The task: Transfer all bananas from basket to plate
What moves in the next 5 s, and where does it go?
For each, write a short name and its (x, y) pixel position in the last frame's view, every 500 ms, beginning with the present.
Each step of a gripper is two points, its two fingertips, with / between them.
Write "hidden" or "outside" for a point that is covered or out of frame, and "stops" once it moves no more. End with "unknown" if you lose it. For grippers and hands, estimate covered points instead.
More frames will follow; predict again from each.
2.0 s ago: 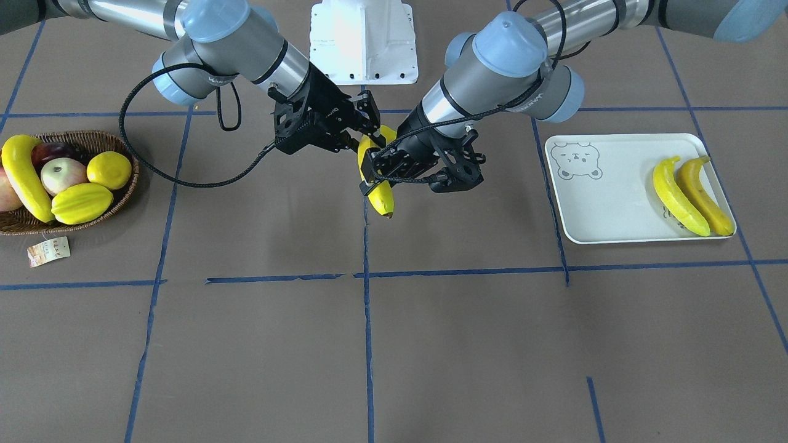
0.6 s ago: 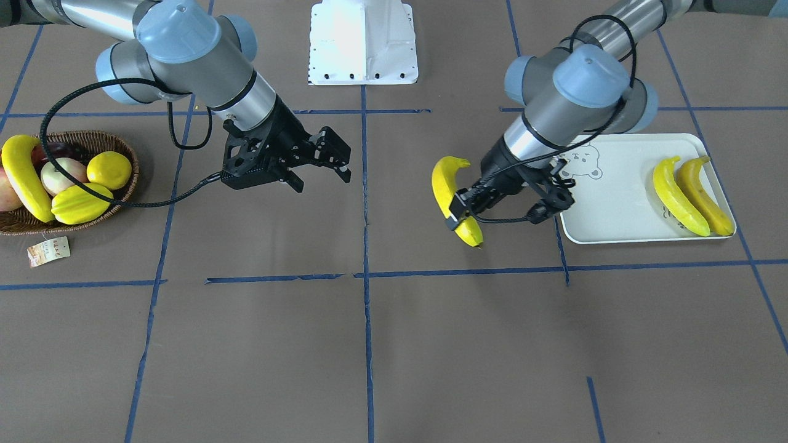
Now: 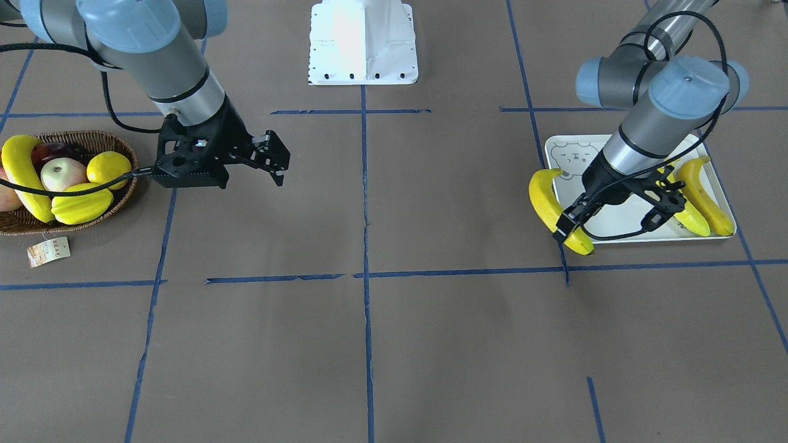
curved yellow banana: (553, 212) (585, 206) (617, 199) (644, 195) (649, 199) (654, 202) stops
robot's left gripper: (565, 233)/(556, 240) (625, 207)/(613, 214) (652, 202)/(641, 210) (657, 212)/(649, 220) (667, 217)/(659, 226) (686, 215)/(668, 233) (720, 204)/(695, 222) (701, 197)/(674, 208) (678, 197)/(648, 205) stops
robot's right gripper: (280, 182)/(228, 185) (198, 183)/(140, 187) (163, 178)/(102, 183) (162, 176)/(101, 182) (162, 176)/(101, 182) (161, 176)/(100, 182) (151, 175)/(90, 180) (87, 149)/(25, 157) (45, 139)/outside (31, 146)/outside (31, 149)/outside

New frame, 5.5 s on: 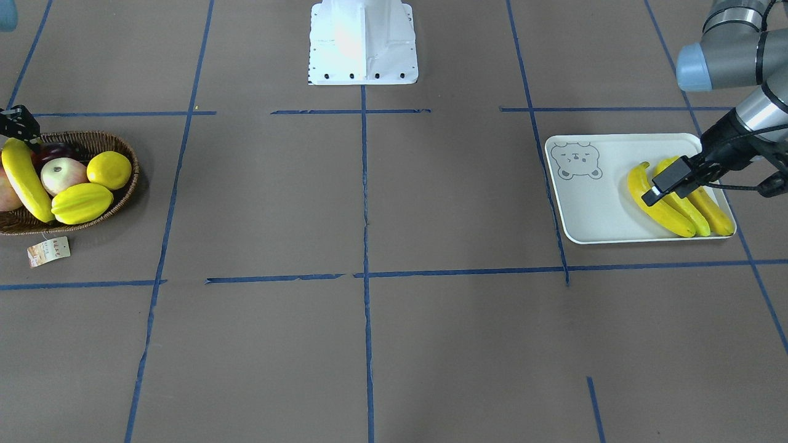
large yellow banana: (25, 177) (23, 175) (21, 172) (60, 185) (144, 210) (229, 202) (314, 195) (375, 189) (379, 185) (383, 182) (386, 181)
robot's left gripper: (676, 196)/(645, 203) (675, 197)/(645, 203) (674, 197)/(644, 204) (663, 199)/(632, 205) (606, 201)/(574, 206) (525, 194)/(493, 200) (456, 195)/(421, 202) (429, 198)/(394, 205) (408, 199)/(372, 207) (397, 201)/(370, 208) (389, 204)/(374, 208)
robot's right gripper: (39, 149)/(1, 158) (37, 151)/(15, 157) (31, 141)/(9, 147) (41, 155)/(18, 162) (159, 181)/(139, 188) (302, 180)/(284, 187) (366, 169)/(348, 176) (387, 159)/(369, 167) (393, 155)/(375, 163) stops

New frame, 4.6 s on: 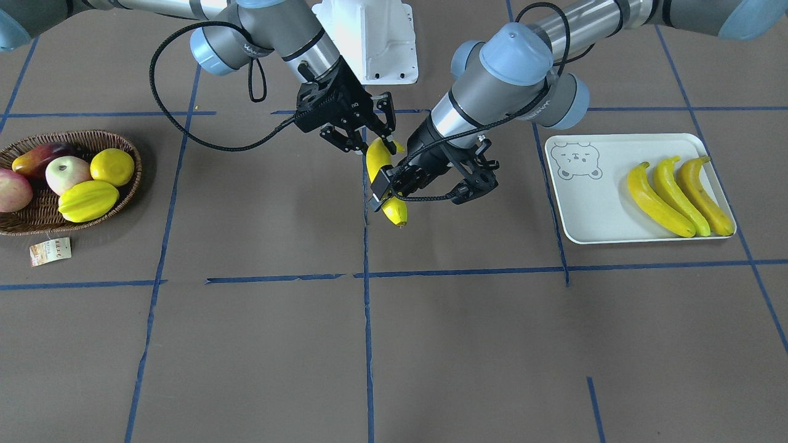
large yellow banana: (384, 181) (387, 182) (392, 183) (466, 195) (540, 206) (604, 213) (633, 203) stops
robot's left gripper: (393, 202)/(371, 208) (390, 204)/(374, 208) (399, 209)/(385, 213) (454, 227)/(442, 234) (549, 244)/(541, 254) (625, 230)/(619, 240) (650, 219)/(643, 230) (662, 217)/(649, 234) (711, 210)/(686, 227) outside/(753, 205) outside
robot's right gripper: (394, 154)/(376, 162) (402, 149)/(379, 159) (400, 154)/(357, 168) (357, 185)/(311, 187) (309, 184)/(260, 182) (242, 185)/(187, 185) (228, 184)/(171, 185) (227, 183)/(170, 184) (214, 186)/(156, 187) (133, 196)/(70, 201) outside

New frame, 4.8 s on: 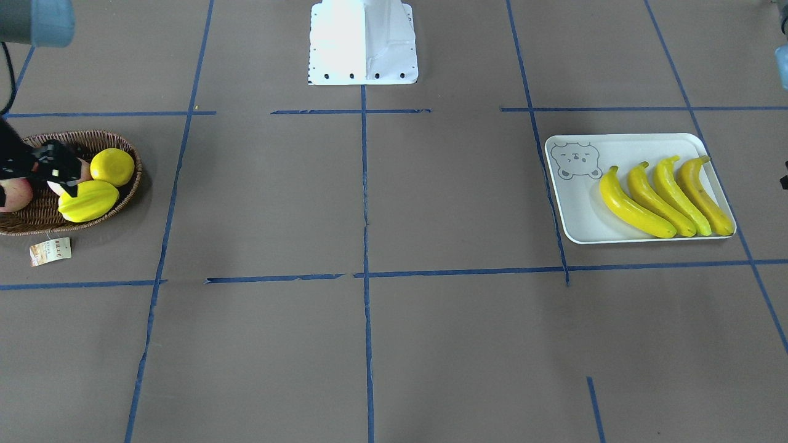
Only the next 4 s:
robot's left gripper: outside/(784, 185) outside outside outside outside stops
robot's right gripper: (71, 192)/(5, 201) outside outside outside outside outside stops

